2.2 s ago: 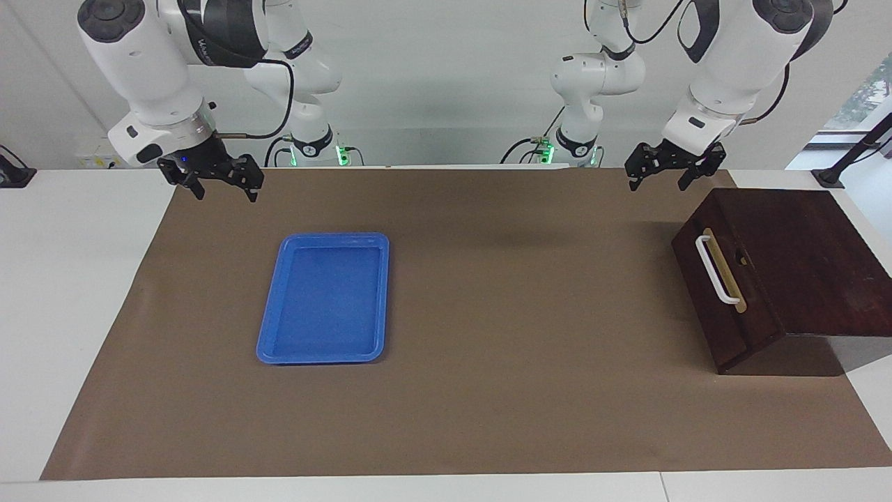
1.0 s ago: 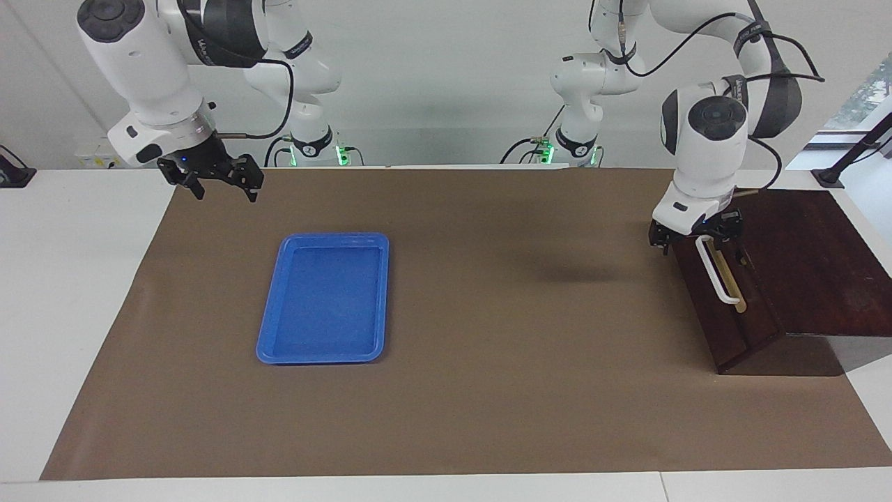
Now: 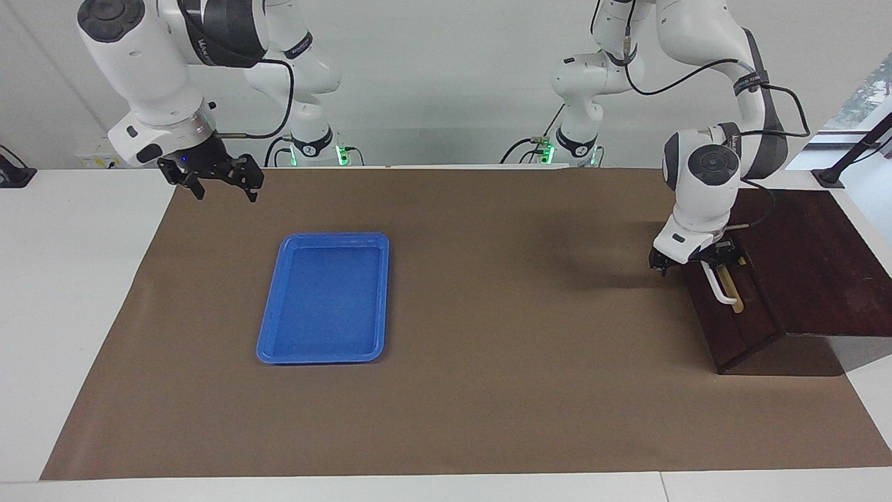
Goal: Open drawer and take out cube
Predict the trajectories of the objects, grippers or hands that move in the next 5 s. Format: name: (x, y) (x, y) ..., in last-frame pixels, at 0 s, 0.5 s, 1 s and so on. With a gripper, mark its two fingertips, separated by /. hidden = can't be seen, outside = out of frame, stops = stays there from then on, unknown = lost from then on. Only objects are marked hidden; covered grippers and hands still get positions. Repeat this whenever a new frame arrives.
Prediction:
wooden drawer with white handle: (765, 272) (731, 273) (717, 273) (708, 273) stops
yellow cube: hidden (718, 272) (705, 272) (695, 272) (695, 272) (695, 272) (695, 272) (695, 272) (704, 263) (634, 243) (555, 237)
robot's left gripper: (665, 274)/(709, 271) (621, 271)/(664, 273) (608, 257)/(653, 259) (658, 244)/(700, 233) (704, 264)/(714, 231) (711, 284)/(701, 248) (714, 287)/(701, 252) (708, 285)/(697, 259) (728, 269)/(718, 248) (639, 251)/(631, 228) (565, 247)/(556, 225)
robot's right gripper: (203, 195)/(252, 198) (203, 195)/(252, 198) (203, 195)/(252, 198) (203, 195)/(252, 198) (203, 195)/(252, 198) (204, 195)/(252, 198) (204, 195)/(253, 198) (205, 195)/(254, 197) (207, 194)/(256, 196) (230, 195)/(276, 196) (306, 212)/(330, 232)

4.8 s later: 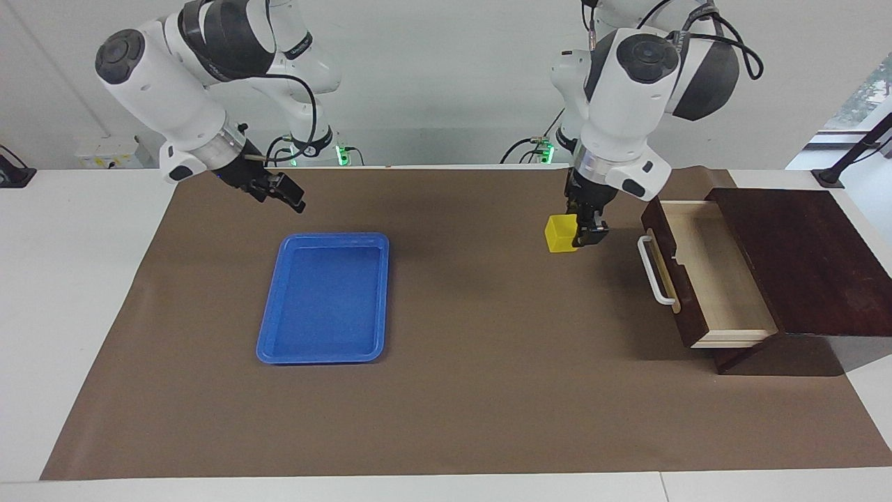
yellow cube: (562, 233) (549, 241) (549, 242) (548, 244) (546, 244) (545, 244) (544, 244) stops
robot's left gripper: (581, 245)/(573, 223) (567, 251)/(557, 229) (566, 254)/(556, 232) (565, 254)/(555, 232) (562, 254)/(553, 232) (560, 254)/(551, 233) (561, 255)/(552, 233) (560, 254)/(551, 233) (558, 252)/(550, 231) (557, 252)/(549, 230) (573, 261)/(562, 229)
robot's right gripper: (262, 198)/(298, 207) (360, 225)/(375, 253) (433, 234)/(444, 267) (486, 244)/(498, 280) (505, 227)/(518, 264) (514, 226)/(528, 264) (519, 226)/(533, 263) (527, 225)/(540, 264) (530, 232)/(540, 259) stops

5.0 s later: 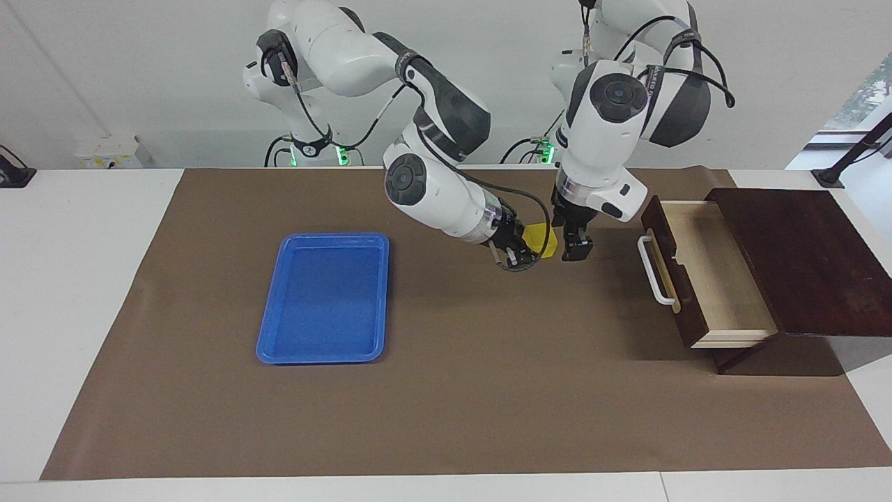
wooden drawer with white handle: (708, 273) (708, 273) (716, 272) (766, 272) stops
yellow cube: (541, 241) (508, 247) (395, 257) (345, 254) (342, 254) (346, 258) (356, 261) stops
robot's left gripper: (567, 258)/(557, 228) (637, 275)/(627, 239) (677, 282)/(668, 247) (732, 282)/(724, 247) (726, 280)/(717, 245) (672, 243)/(682, 212) (644, 206)/(684, 192) (676, 211)/(720, 205) (651, 203)/(696, 199) (642, 194)/(688, 194) (641, 193)/(687, 193)
robot's right gripper: (527, 235)/(536, 257) (499, 241)/(506, 264) (388, 250)/(393, 274) (338, 249)/(341, 269) (336, 249)/(339, 268) (343, 254)/(345, 273) (352, 256)/(353, 275) (356, 257)/(357, 275) (355, 252)/(357, 277) (355, 248)/(358, 279) (357, 235)/(360, 268)

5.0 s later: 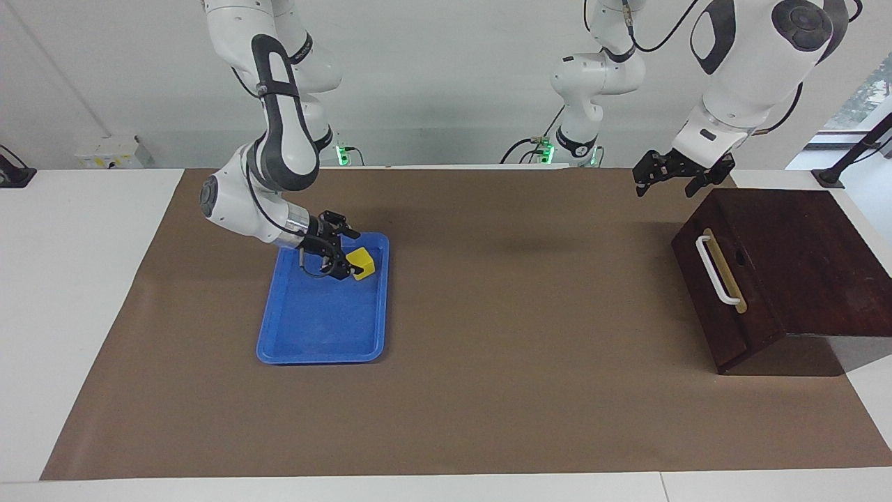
robot's right gripper: (358, 239)/(361, 271) (316, 203)/(325, 237) (287, 199)/(311, 221) (251, 202)/(293, 206) (220, 185)/(268, 186) (205, 189)/(254, 188) (200, 195)/(249, 194) (182, 167)/(233, 168) (183, 168)/(234, 168) (185, 176)/(235, 177) unknown

